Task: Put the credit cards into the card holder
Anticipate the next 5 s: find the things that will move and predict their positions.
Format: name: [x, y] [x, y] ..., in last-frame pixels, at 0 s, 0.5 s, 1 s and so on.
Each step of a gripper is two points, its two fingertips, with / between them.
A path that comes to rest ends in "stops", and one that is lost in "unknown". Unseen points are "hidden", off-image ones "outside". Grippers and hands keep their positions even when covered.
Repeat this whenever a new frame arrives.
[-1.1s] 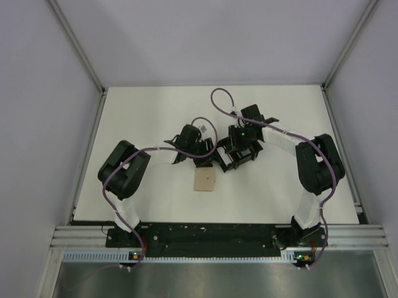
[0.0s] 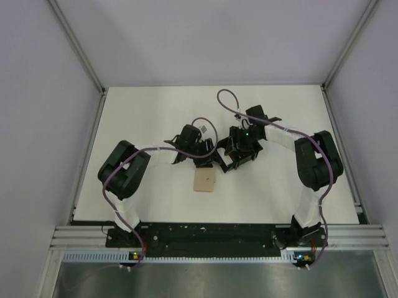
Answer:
robot's right gripper: [225, 154]/[233, 155] [221, 156]/[230, 158] [220, 157]/[228, 158] [220, 155]/[226, 157] [219, 153]/[225, 154] [217, 155]/[227, 156] [218, 156]/[225, 157] [219, 154]/[224, 155] stops

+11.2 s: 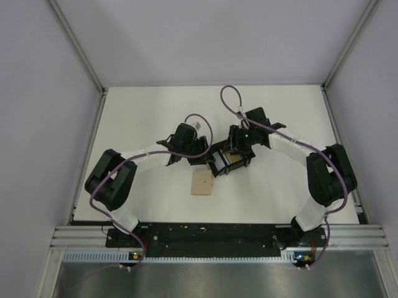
white credit card: [218, 161] [218, 161] [222, 158] [225, 160] stops
robot's left gripper: [207, 162]/[215, 160] [204, 163]/[212, 161] [205, 168]/[214, 166] [213, 170]/[220, 167] [213, 170]/[221, 168] [213, 169]/[221, 166] stops
robot's right gripper: [223, 153]/[230, 154] [227, 152]/[241, 153] [225, 152]/[240, 152] [218, 155]/[228, 155] [221, 156]/[227, 156] [227, 155]/[229, 155] stops

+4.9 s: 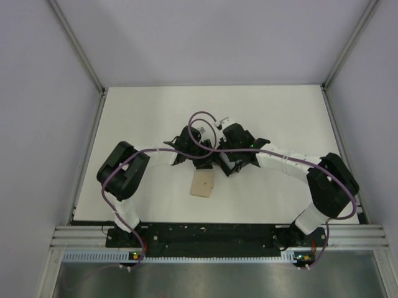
robot's left gripper: [213, 167]/[220, 164] [212, 166]/[220, 163] [212, 166]/[220, 163] [212, 167]/[219, 164] [211, 167]/[219, 164] [211, 166]/[218, 163] [207, 163]/[215, 159] [208, 160]/[216, 156] [208, 160]/[216, 157] [209, 164]/[217, 161] [212, 167]/[220, 163]
robot's right gripper: [228, 155]/[230, 154] [225, 158]/[226, 158] [230, 157]/[231, 157] [229, 157]/[230, 157] [225, 162]/[225, 162] [222, 162]/[222, 161] [227, 154]/[227, 154] [230, 155]/[230, 155] [229, 160]/[233, 160] [227, 159]/[235, 158] [224, 157]/[224, 157]

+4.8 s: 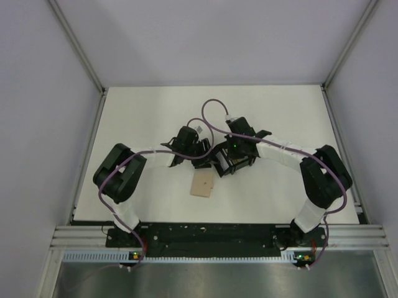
robot's right gripper: [228, 158]/[228, 158] [221, 160]/[222, 160] [230, 153]/[246, 151] [225, 153]/[239, 152] [219, 158]/[228, 158] [217, 162]/[224, 162] [217, 162]/[222, 161] [216, 163]/[220, 162] [224, 161]/[229, 160] [222, 165]/[231, 163] [225, 164]/[229, 163]

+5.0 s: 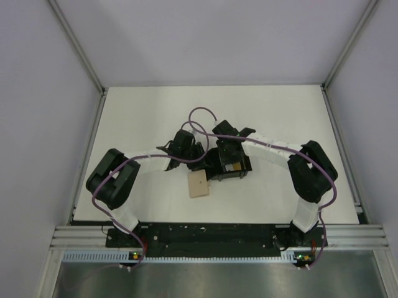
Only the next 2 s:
robot's left gripper: [208, 167]/[212, 165] [212, 167]/[218, 165] [213, 172]/[220, 169] [215, 171]/[218, 170] [215, 172]/[217, 171]

